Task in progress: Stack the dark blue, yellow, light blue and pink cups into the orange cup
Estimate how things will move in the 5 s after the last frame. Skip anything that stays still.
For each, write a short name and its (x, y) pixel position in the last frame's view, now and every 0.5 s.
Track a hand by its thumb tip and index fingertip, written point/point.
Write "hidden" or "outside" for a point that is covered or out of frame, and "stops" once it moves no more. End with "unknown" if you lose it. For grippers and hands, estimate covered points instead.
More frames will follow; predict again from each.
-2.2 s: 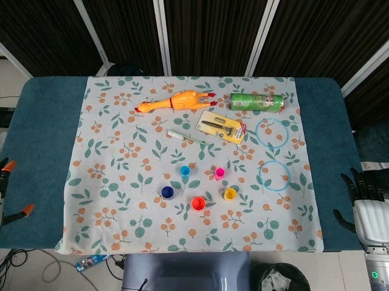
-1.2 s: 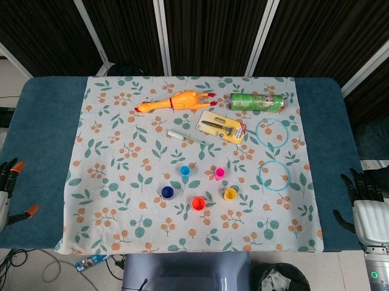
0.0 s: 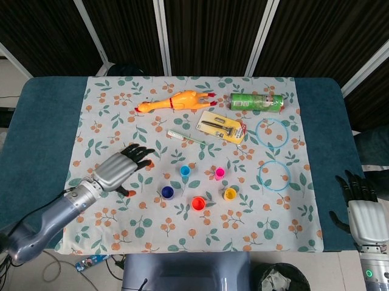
dark blue cup: (168, 193) (168, 193) (168, 193) (168, 193) (170, 192) (173, 192) (186, 196) (198, 200) (200, 202) (197, 203) (197, 204)
left robot hand: (135, 193)/(152, 164) (153, 202)/(174, 176) (158, 204)/(177, 181) (159, 203)/(176, 182) (161, 201)/(177, 182) (165, 200)/(180, 183) (179, 203)/(193, 187) (191, 206)/(205, 191) (194, 208)/(207, 193) (190, 208)/(208, 189) (179, 198)/(200, 171)
right robot hand: (331, 212)/(336, 176) (330, 211)/(337, 176) (331, 211)/(338, 176) (332, 210)/(340, 175) (332, 210)/(340, 175) (331, 210)/(339, 175) (332, 210)/(342, 175) stops

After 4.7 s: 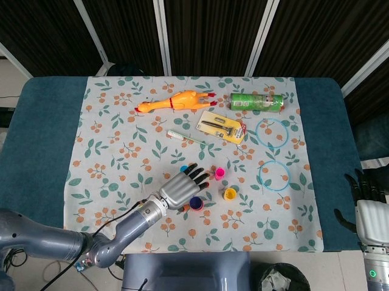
yellow cup: (230, 195) (230, 195) (230, 195) (230, 195) (230, 195) (230, 195) (230, 195) (230, 195) (230, 194) (228, 194) (219, 195)
left robot hand: (188, 207)/(208, 185) (173, 191)/(195, 162) (131, 173)/(146, 138) (77, 174)/(78, 137) (56, 187)/(49, 149) (55, 190)/(45, 153) (53, 190)/(43, 153) (52, 189)/(42, 152) (52, 189)/(41, 152) stops
right robot hand: (335, 210)/(345, 175) (334, 209)/(344, 175) (331, 210)/(341, 175) (313, 207)/(318, 173) (277, 199)/(273, 166) (251, 198)/(245, 173) (239, 201)/(234, 183) (233, 201)/(228, 185) (230, 200)/(227, 186) (229, 200)/(225, 187) (219, 202)/(215, 189)

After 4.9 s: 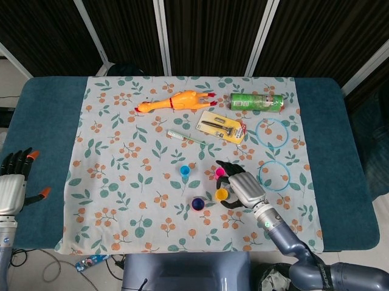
yellow cup: (221, 195) (208, 199) (198, 202) stops
left robot hand: (49, 188)/(38, 152) (49, 188)/(38, 152) (49, 188)/(38, 152) (58, 186)/(51, 150) (92, 180)/(95, 146) (131, 174)/(143, 144) (151, 175)/(164, 148) (164, 180)/(179, 154) (176, 180)/(189, 158) (181, 178)/(191, 161) (181, 177)/(191, 161)
right robot hand: (222, 201)/(218, 188) (209, 206)/(205, 192) (200, 209)/(195, 196) (205, 209)/(198, 190) (233, 206)/(225, 177) (281, 205)/(280, 174) (303, 211)/(304, 180) (304, 212)/(306, 182) stops

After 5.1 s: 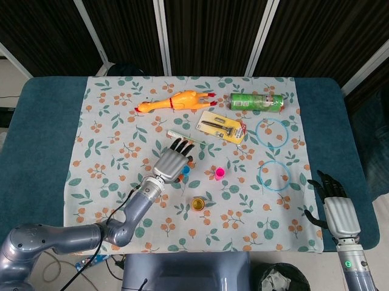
light blue cup: (185, 170) (196, 174) (200, 189) (199, 197) (197, 200) (197, 203) stops
left robot hand: (181, 177)/(191, 161) (193, 180)/(203, 166) (196, 195)/(207, 181) (195, 203)/(207, 189) (193, 206)/(205, 192) (192, 208)/(206, 193) (186, 205)/(208, 180) (157, 189)/(175, 157) (108, 178)/(111, 143) (79, 183)/(76, 147) (63, 182)/(56, 148)
right robot hand: (305, 210)/(308, 181) (305, 210)/(308, 181) (305, 210)/(308, 181) (305, 210)/(308, 181) (305, 210)/(308, 181) (305, 211)/(308, 181) (300, 210)/(302, 180) (277, 200)/(274, 171) (245, 191)/(239, 165) (231, 185)/(225, 164) (224, 182)/(220, 164)

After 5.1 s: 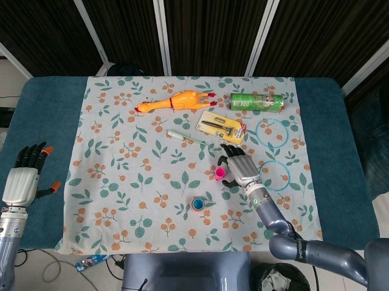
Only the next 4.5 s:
pink cup: (219, 173) (219, 173) (219, 173) (216, 179) (206, 196) (199, 201) (199, 202) stops
left robot hand: (60, 182)/(52, 147) (57, 182)/(49, 147) (56, 182)/(48, 147) (56, 184)/(48, 148) (57, 187)/(51, 151) (57, 186)/(50, 150) (57, 186)/(49, 150) (57, 186)/(50, 150) (57, 187)/(49, 150) (53, 189)/(43, 153)
right robot hand: (223, 181)/(219, 164) (220, 179)/(218, 167) (219, 178)/(217, 167) (216, 185)/(214, 174) (206, 202)/(204, 190) (199, 207)/(197, 194) (201, 209)/(196, 190) (204, 213)/(191, 176) (247, 176)/(239, 137) (311, 202)/(309, 165)

